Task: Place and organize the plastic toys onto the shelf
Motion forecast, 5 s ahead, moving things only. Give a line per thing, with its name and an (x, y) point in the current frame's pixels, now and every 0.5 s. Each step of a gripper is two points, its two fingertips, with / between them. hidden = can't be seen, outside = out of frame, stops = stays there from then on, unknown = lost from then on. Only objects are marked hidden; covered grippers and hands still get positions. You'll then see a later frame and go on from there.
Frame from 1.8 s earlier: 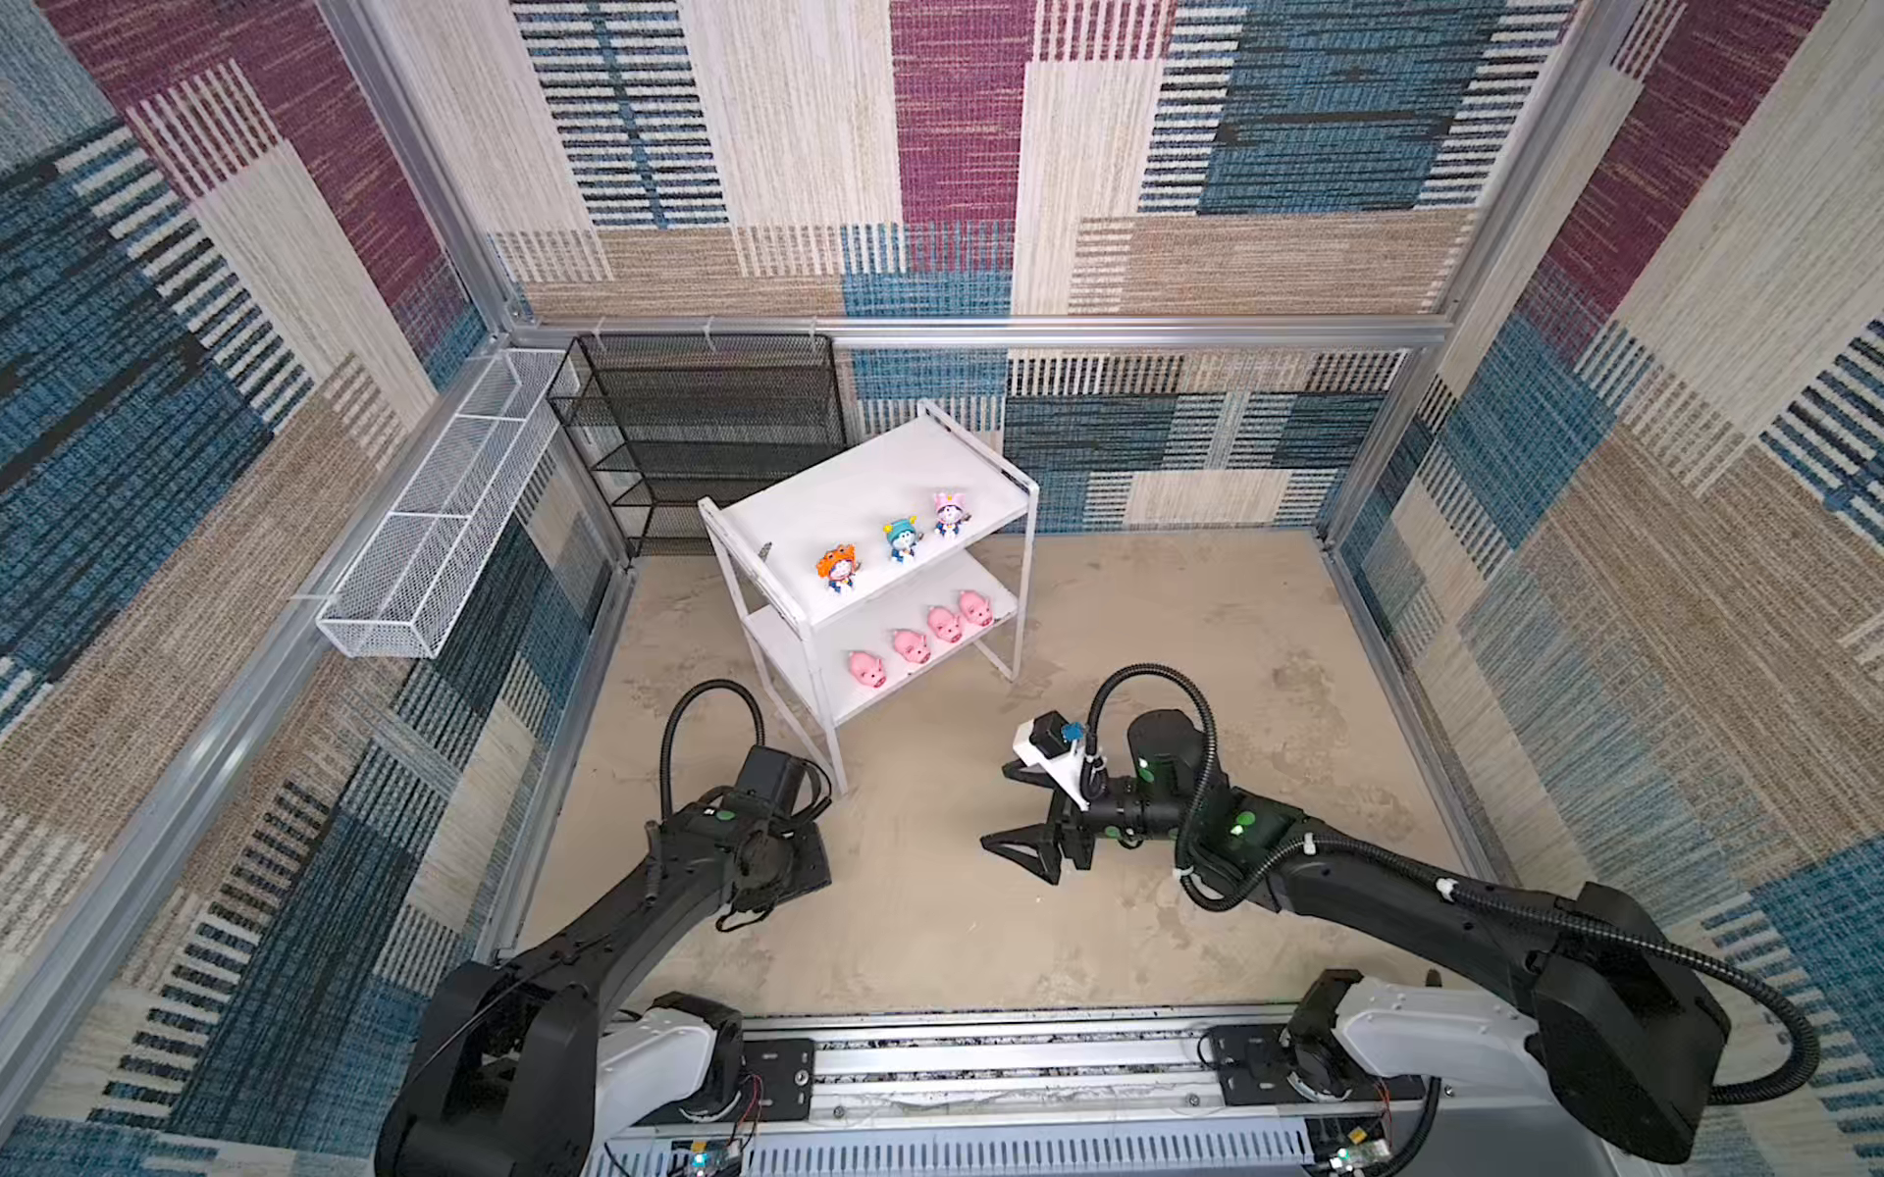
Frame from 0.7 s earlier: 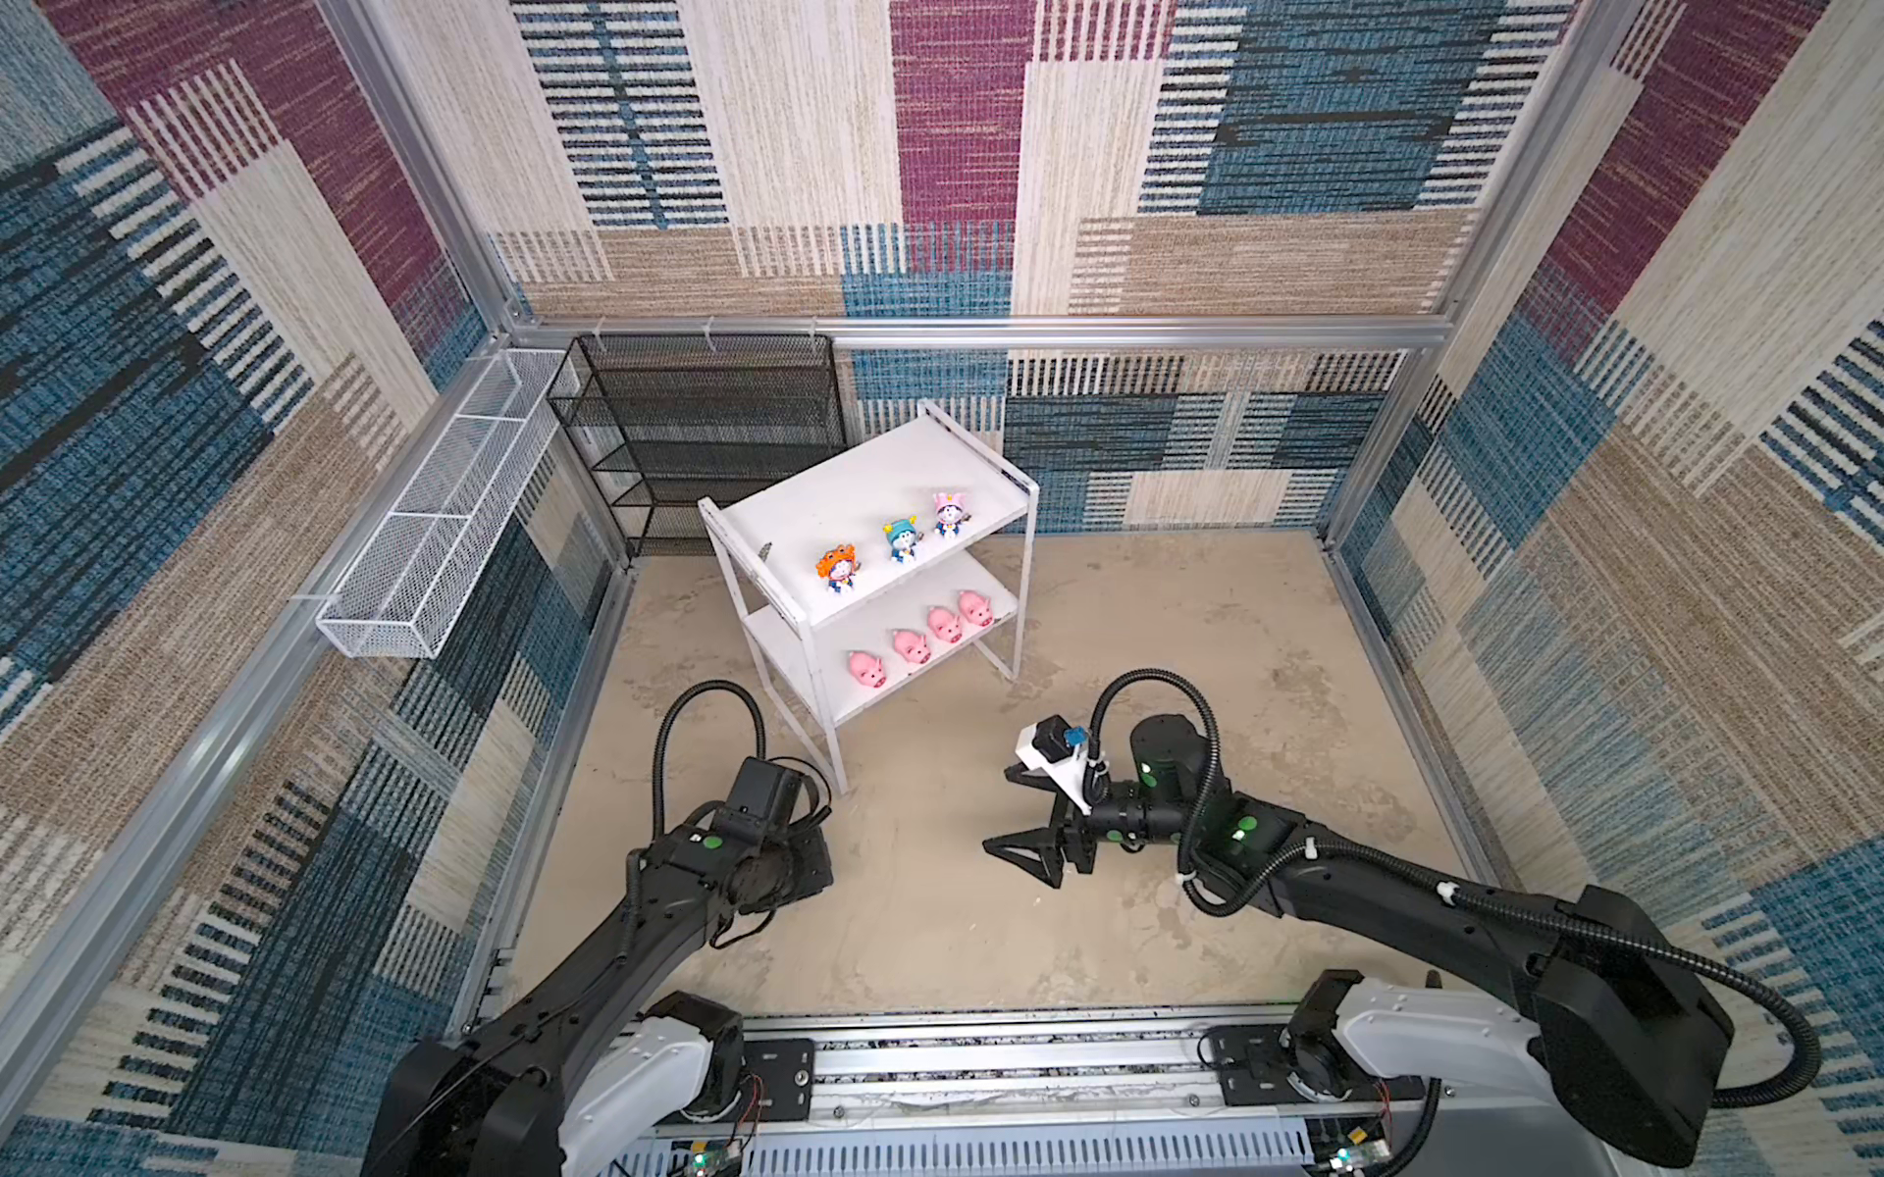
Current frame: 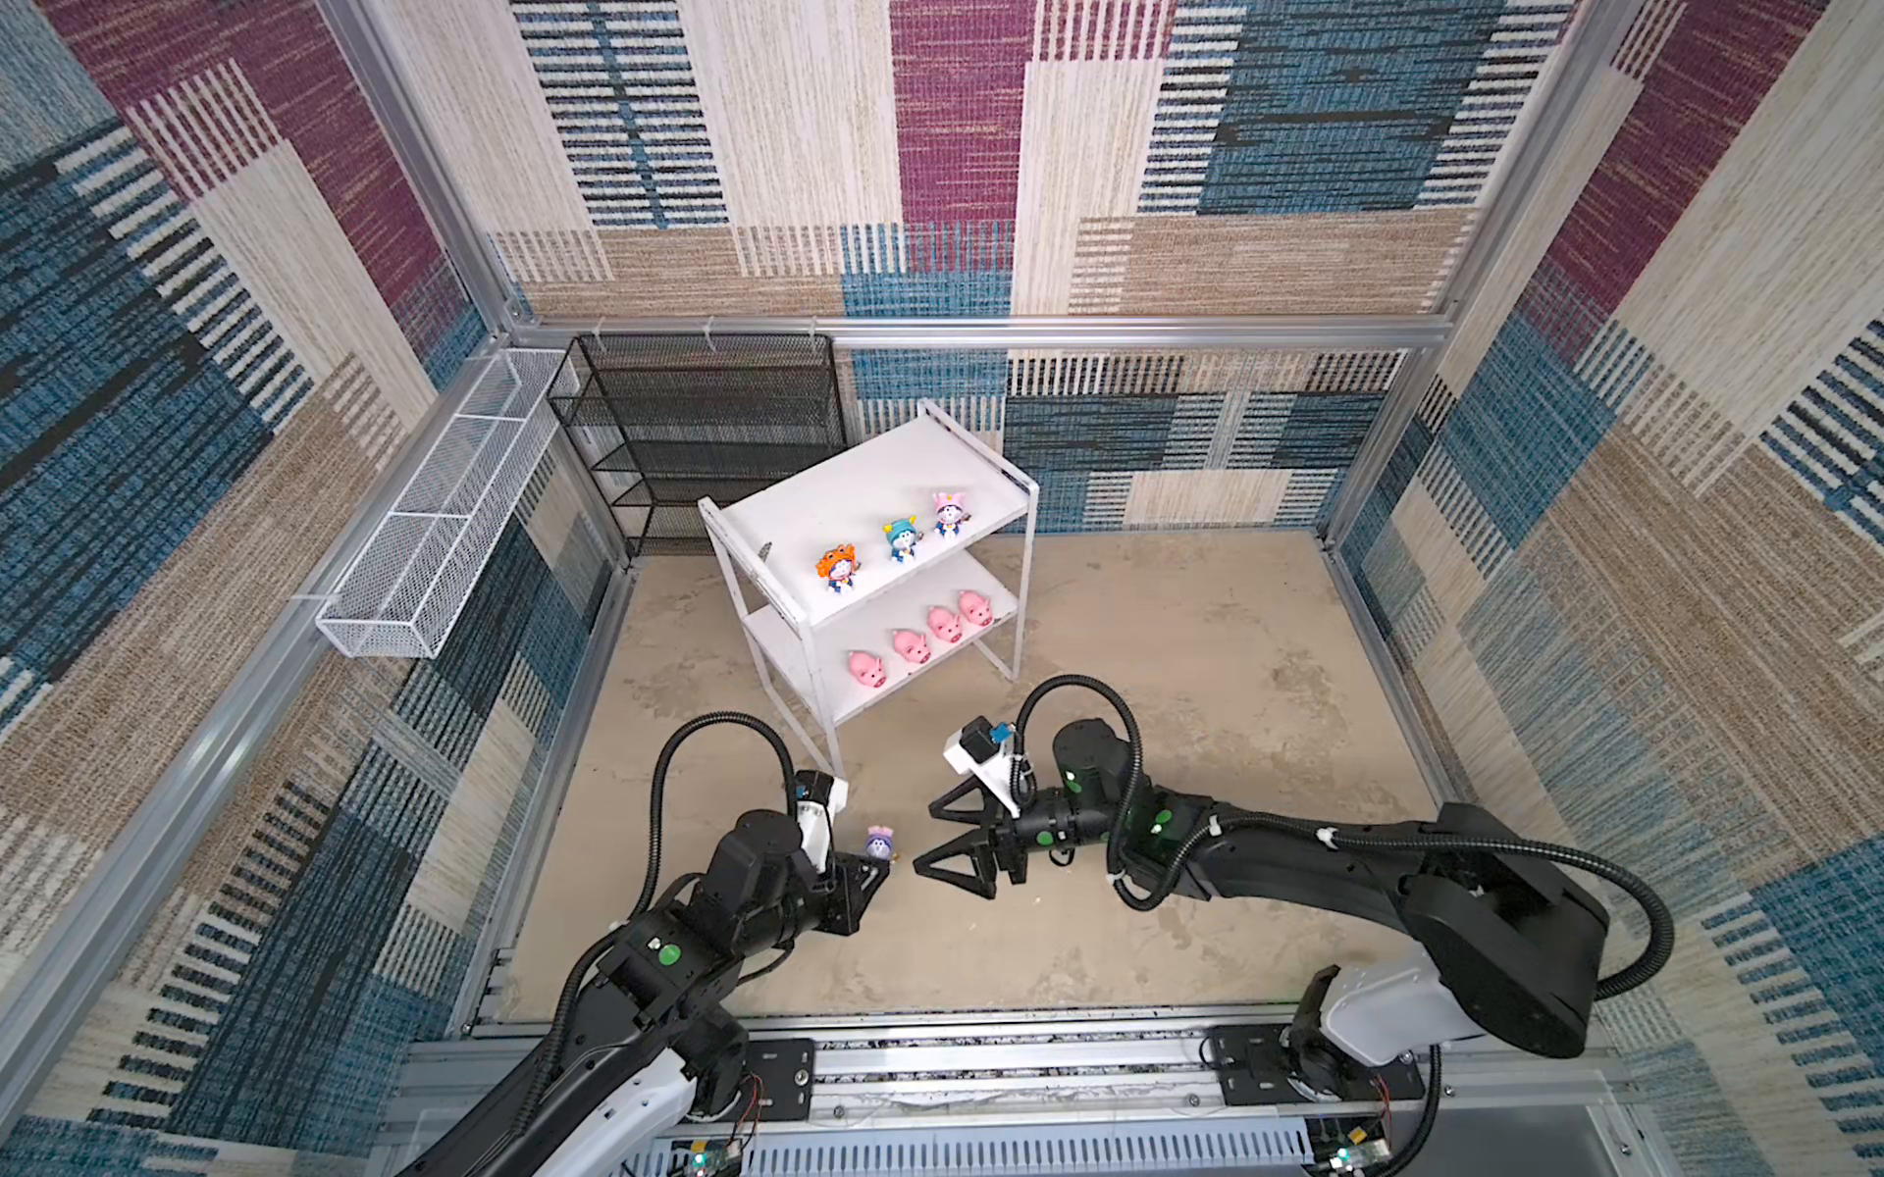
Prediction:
purple toy figurine: (877, 847) (889, 847) (886, 847) hidden hidden (907, 909) (1013, 1074) (1013, 1074) (1013, 1074) hidden hidden
robot's left gripper: (876, 866)/(887, 868) (895, 870)/(905, 873) (889, 869)/(900, 872) (865, 864)/(877, 867) (857, 865)/(869, 868) (858, 859)/(867, 861) (854, 852)/(871, 857) (828, 844)/(878, 853) (809, 836)/(879, 847) (783, 832)/(855, 838) (776, 833)/(849, 839)
robot's right gripper: (917, 863)/(932, 812) (886, 856)/(898, 824) (879, 852)/(887, 829) (849, 846)/(864, 826) (846, 845)/(867, 822) (860, 844)/(874, 830) (892, 862)/(917, 838) (991, 977)/(1025, 938) (1016, 1110)/(1050, 1046) (1004, 1109)/(1027, 1039) (1009, 1098)/(1024, 1043)

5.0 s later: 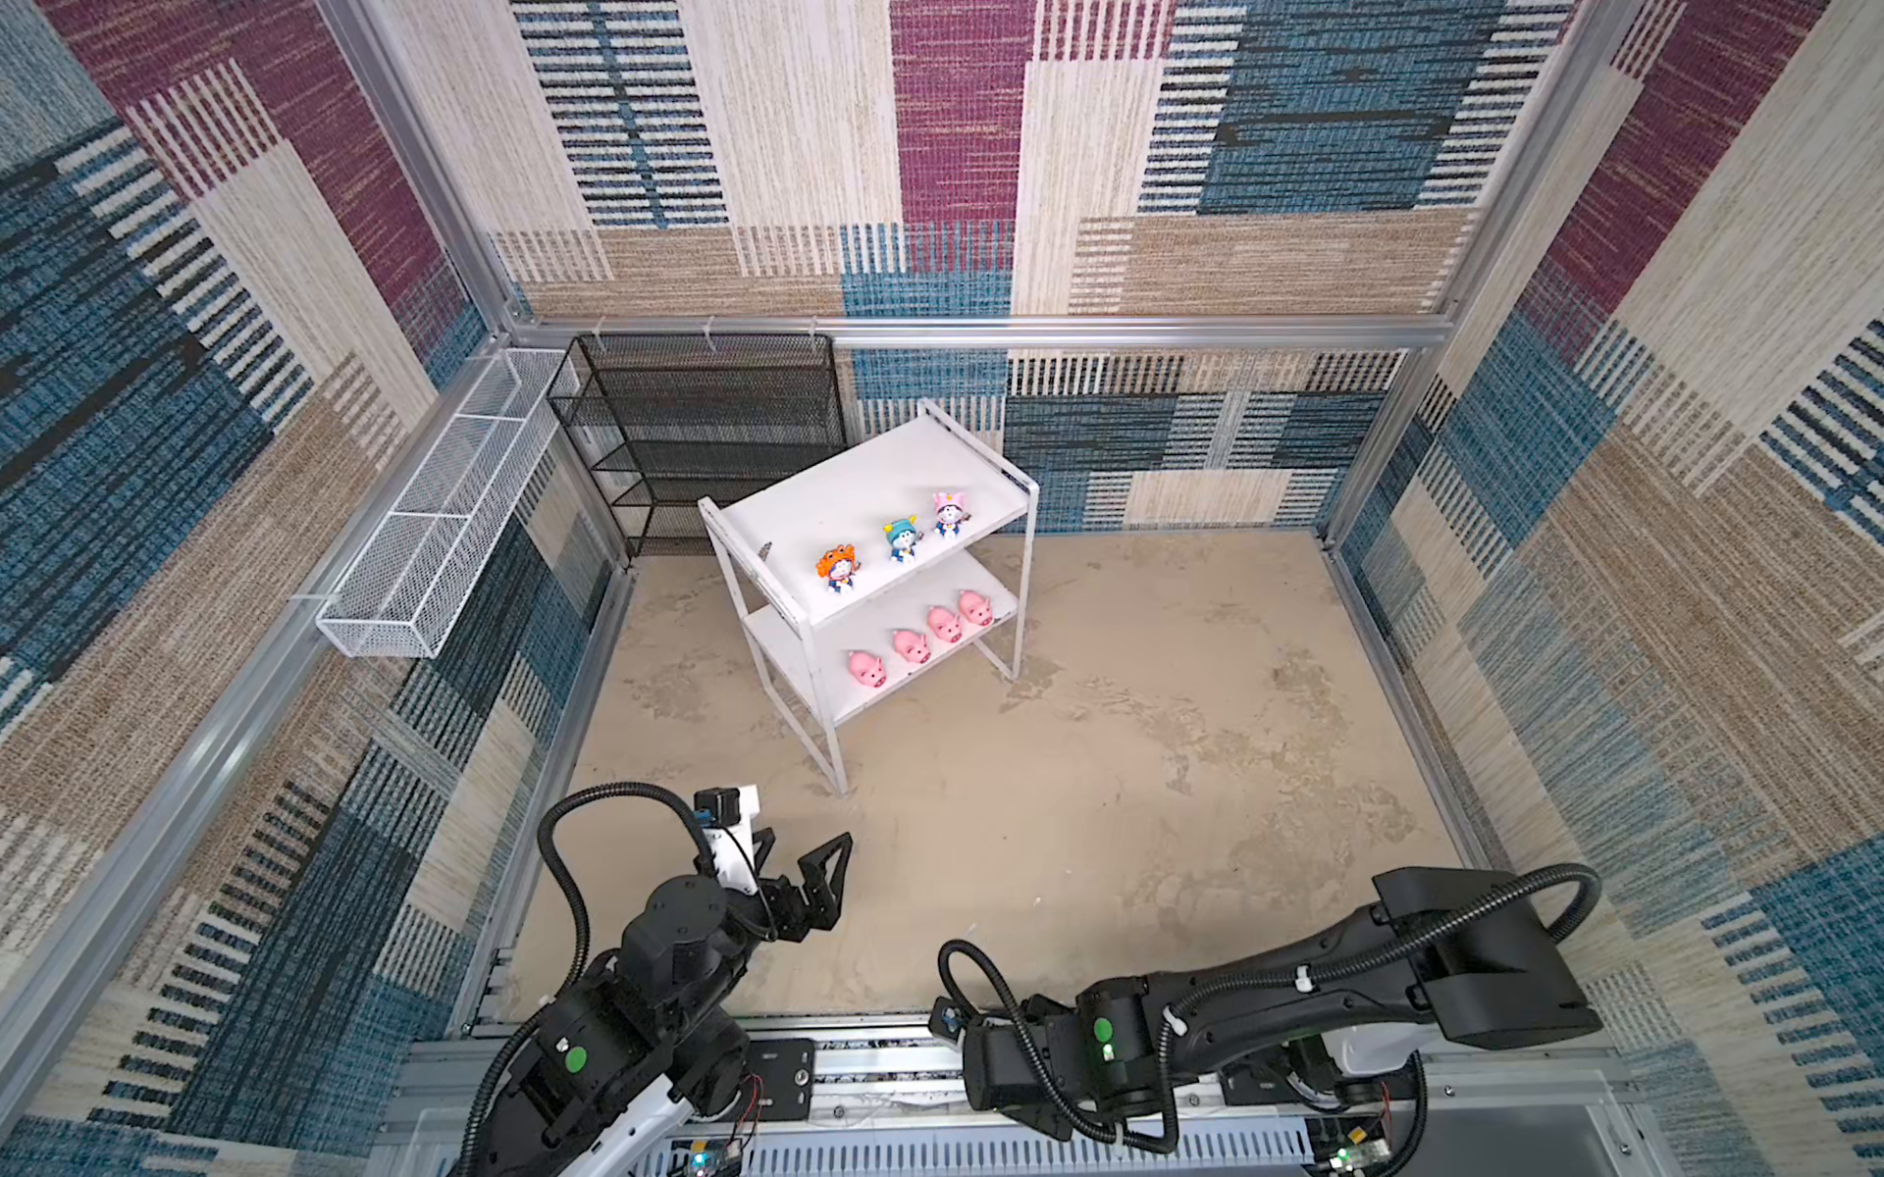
purple toy figurine: hidden hidden hidden hidden hidden hidden (979, 850) (984, 843) (976, 826) (969, 820) (960, 814)
robot's left gripper: (776, 833)/(849, 839) (778, 834)/(851, 840) (793, 825)/(865, 836) (790, 824)/(862, 834) (789, 824)/(861, 834) (834, 813)/(901, 834) (937, 822)/(970, 873) (970, 825)/(990, 876) (991, 830)/(1002, 855) (982, 841)/(986, 851) (973, 824)/(979, 833)
robot's right gripper: (1009, 1098)/(1024, 1043) (976, 1047)/(987, 1016) (990, 1079)/(1004, 1023) (1002, 1113)/(1016, 1060) (1003, 1084)/(1010, 1058) (967, 912)/(975, 896) (986, 863)/(980, 848) (991, 851)/(984, 835) (976, 841)/(971, 825) stops

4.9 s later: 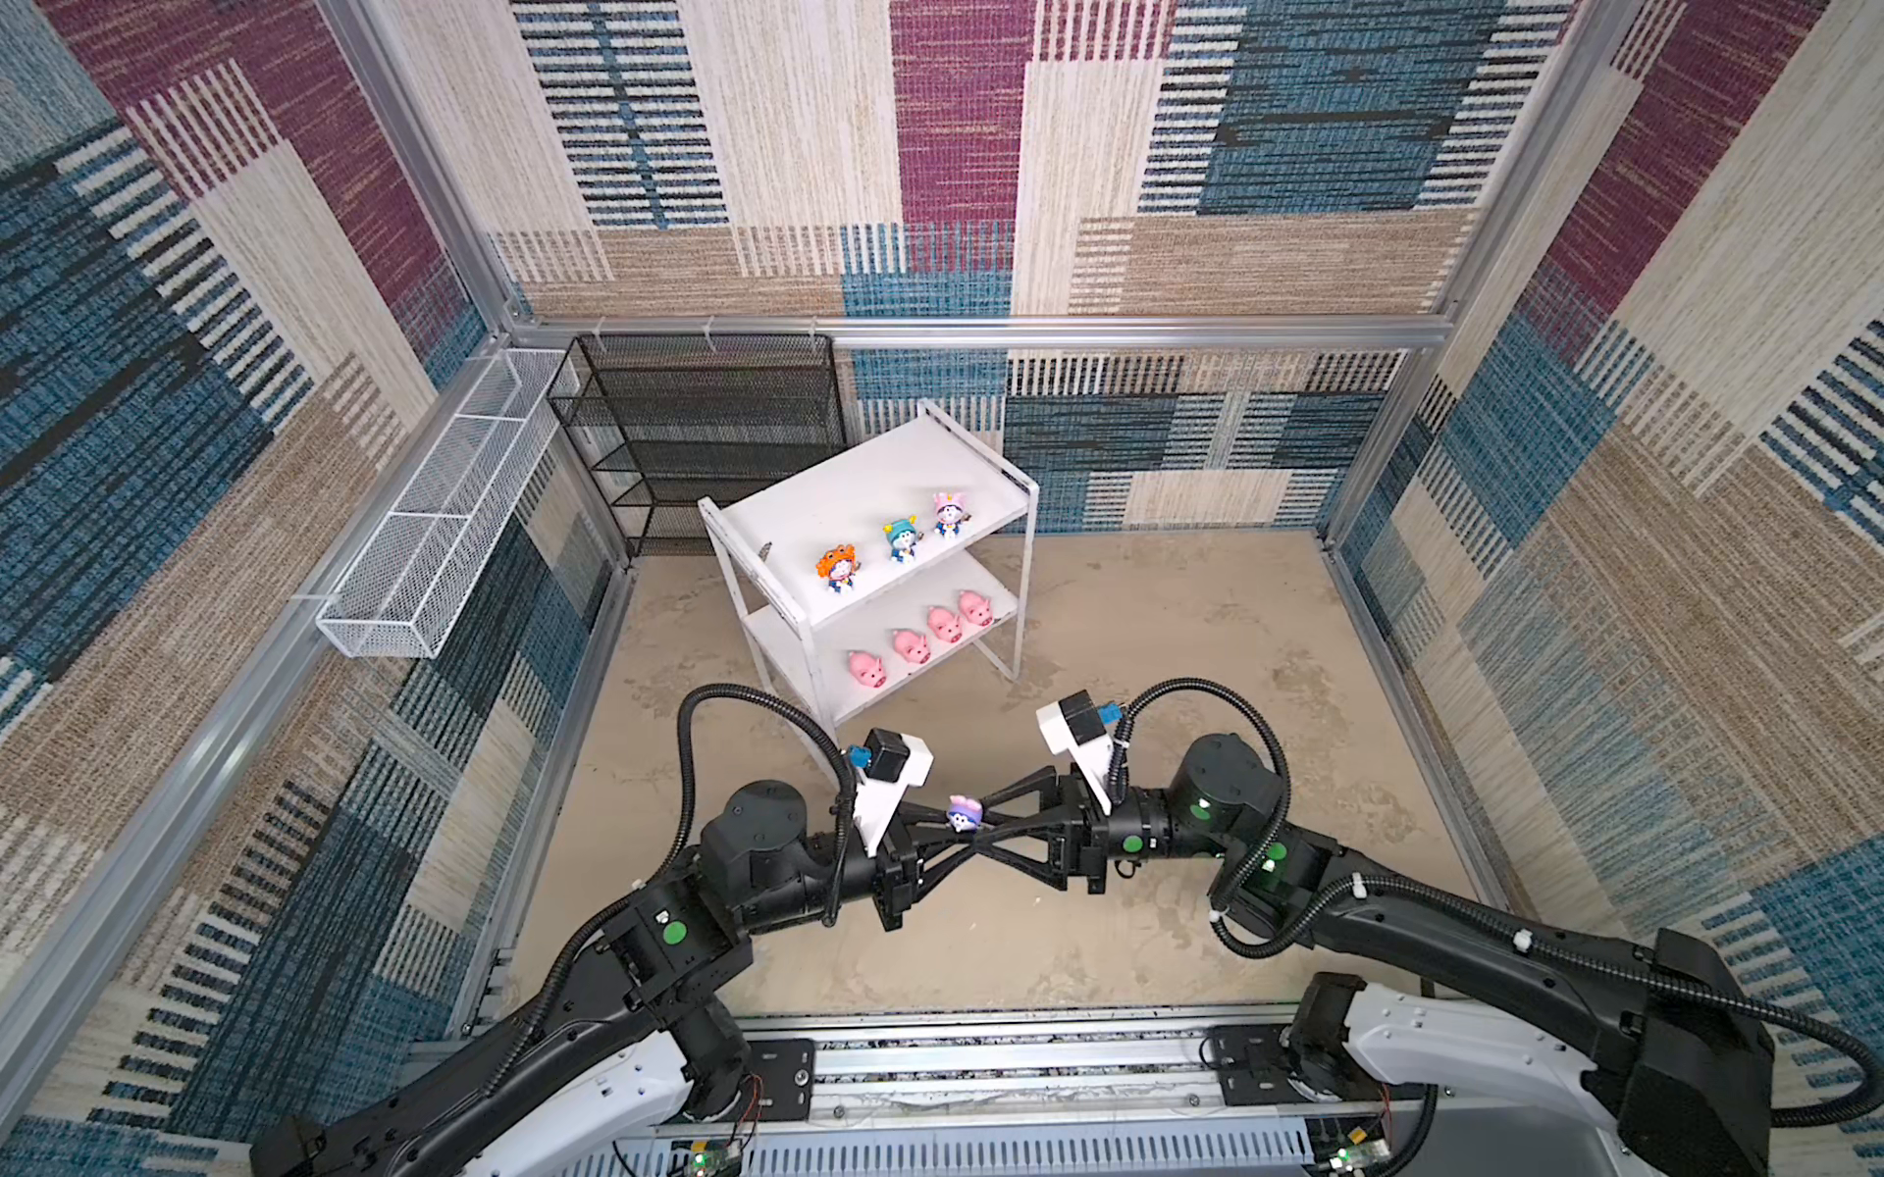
purple toy figurine: (963, 815) (952, 809) (941, 803) (933, 800) (948, 774) (986, 686) (1011, 560) (1002, 504) stops
robot's left gripper: (976, 827)/(982, 836) (962, 822)/(970, 831) (948, 817)/(956, 824) (945, 815)/(953, 823) (928, 804)/(960, 838) (871, 774)/(935, 838) (835, 692)/(915, 763) (852, 662)/(930, 739) (870, 633)/(949, 710) stops
robot's right gripper: (974, 844)/(972, 814) (953, 819)/(963, 773) (929, 823)/(938, 794) (932, 815)/(940, 793) (933, 809)/(941, 787) (989, 698)/(996, 677) (1015, 559)/(1024, 540) (999, 507)/(1011, 490) (994, 500)/(1006, 484) stops

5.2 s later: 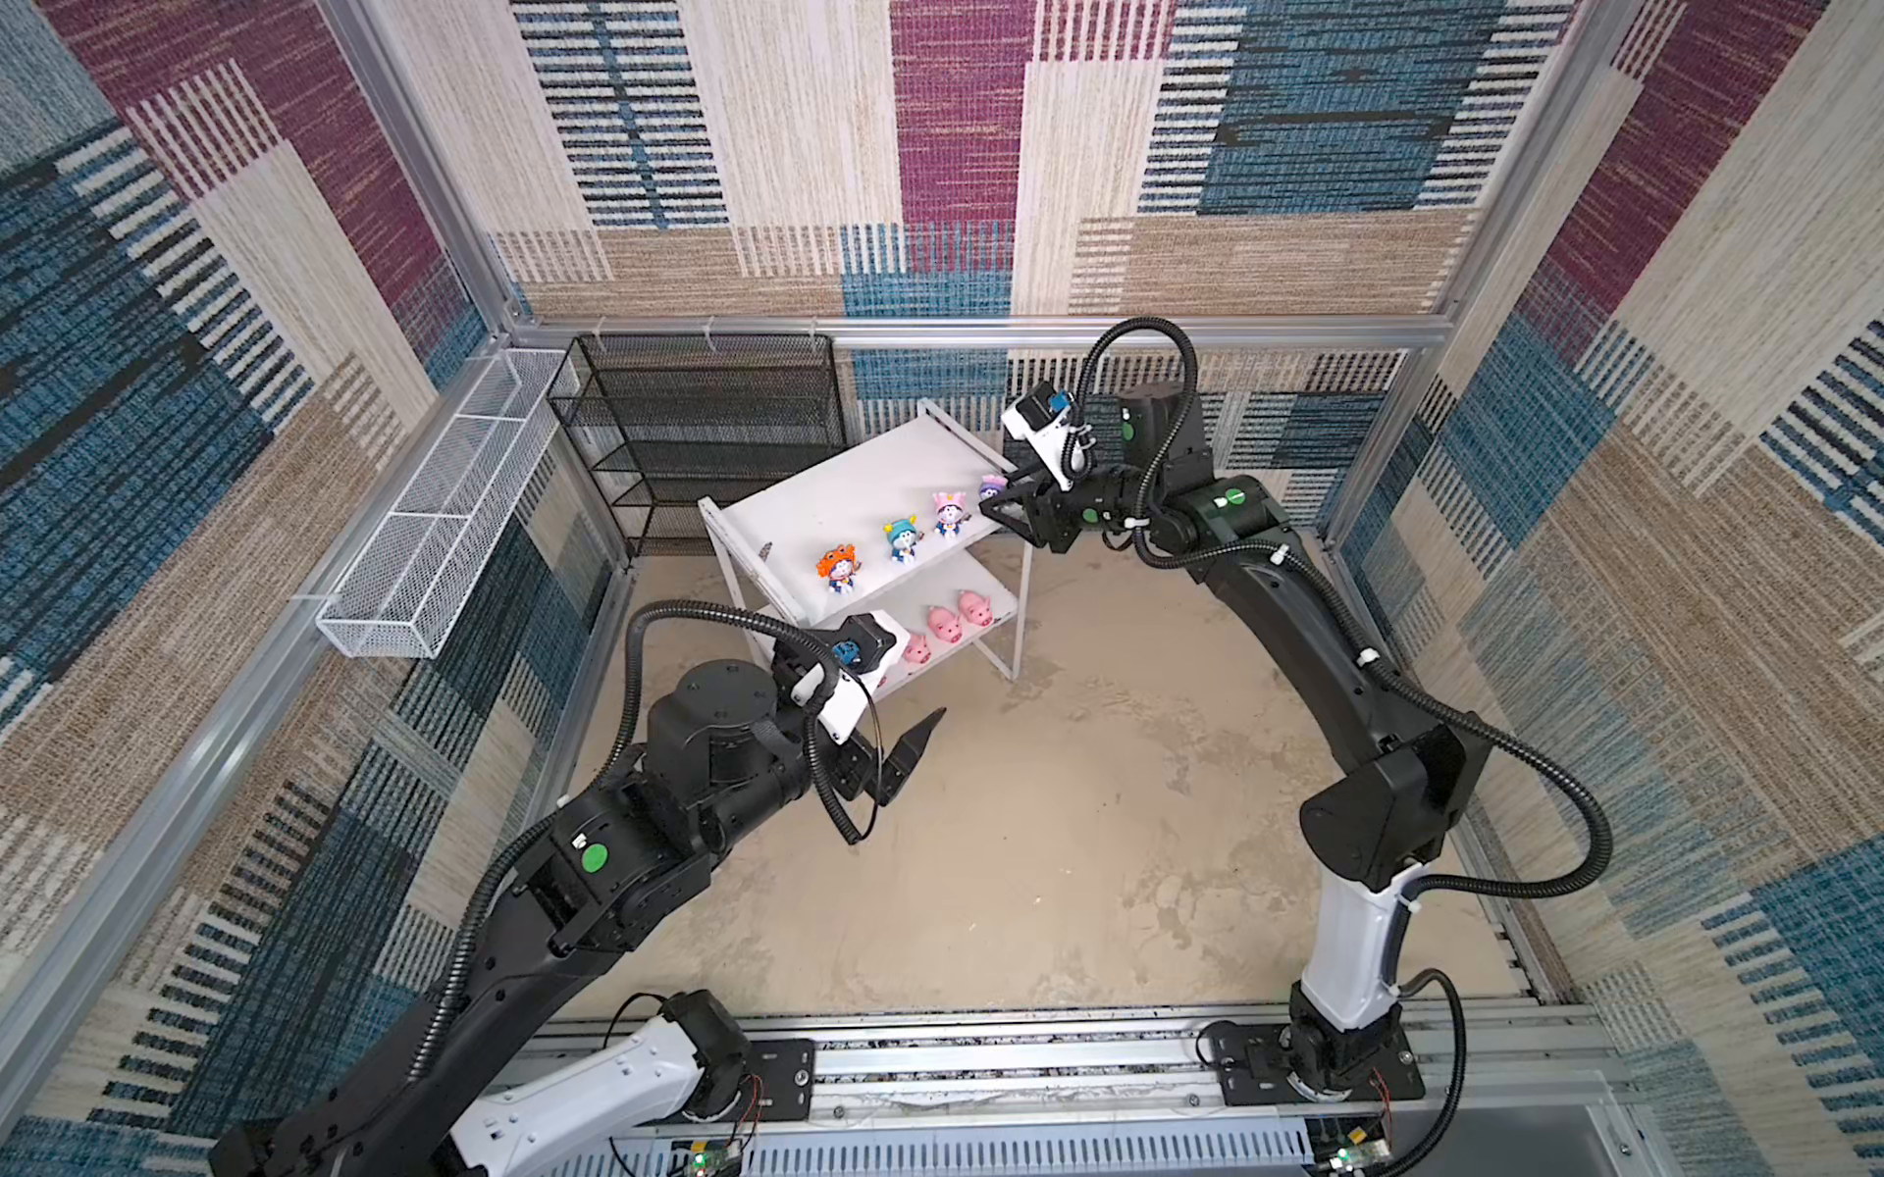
robot's left gripper: (860, 637)/(939, 711) (862, 639)/(940, 712) (862, 639)/(940, 712) (861, 636)/(939, 709) (862, 633)/(940, 705) (836, 621)/(920, 691) (791, 622)/(880, 690) (725, 747)/(818, 768) (619, 795)/(703, 754) (616, 802)/(693, 765) (690, 764)/(763, 750)
robot's right gripper: (983, 506)/(1002, 483) (991, 501)/(1016, 473) (1002, 501)/(1033, 468) (1009, 504)/(1044, 469) (1007, 504)/(1042, 469) (1019, 511)/(1056, 474) (1057, 591)/(1117, 537) (1121, 682)/(1193, 658) (1177, 697)/(1249, 700) (1188, 725)/(1259, 726) (1198, 703)/(1274, 700)

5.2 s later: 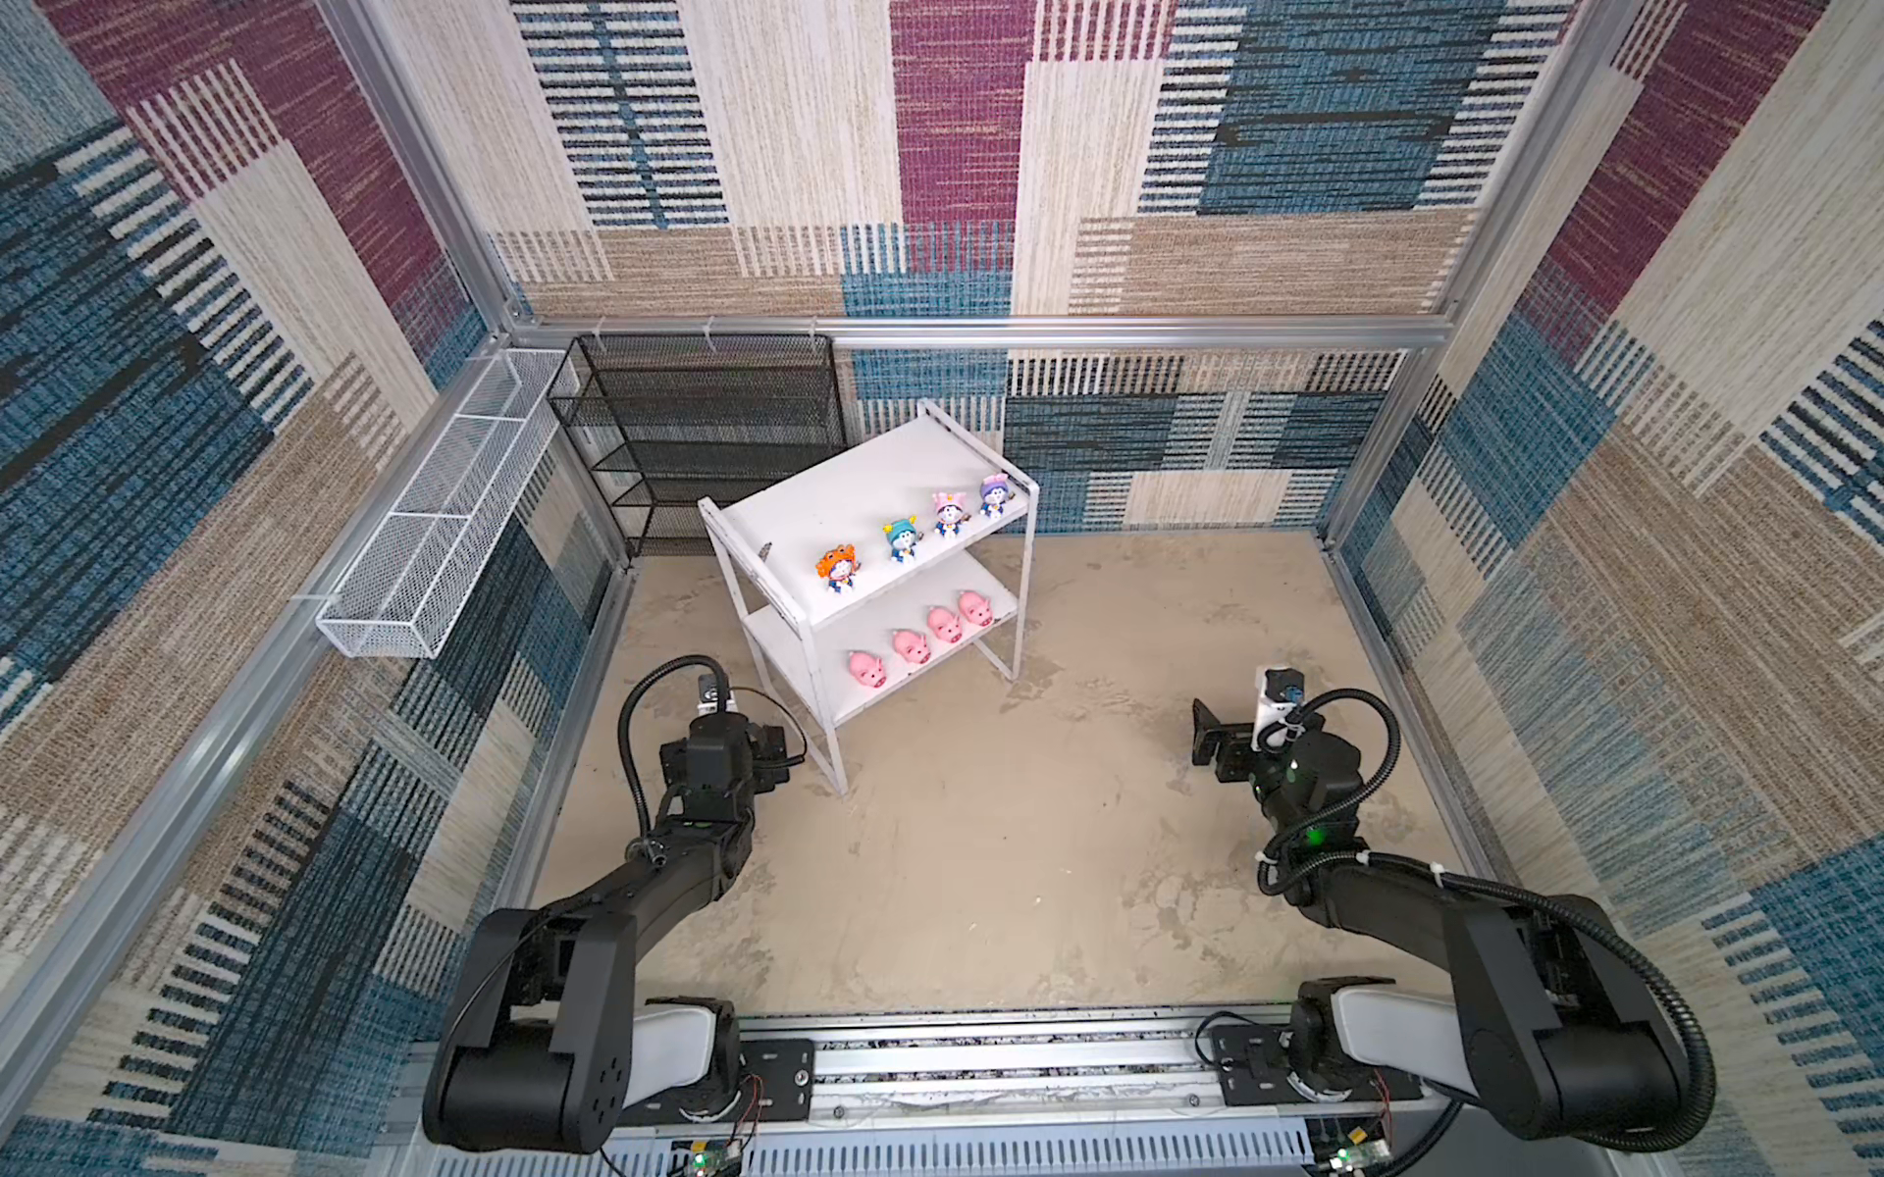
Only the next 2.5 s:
robot's left gripper: (691, 741)/(765, 731) (694, 713)/(768, 705) (701, 704)/(775, 697) (715, 713)/(787, 710) stops

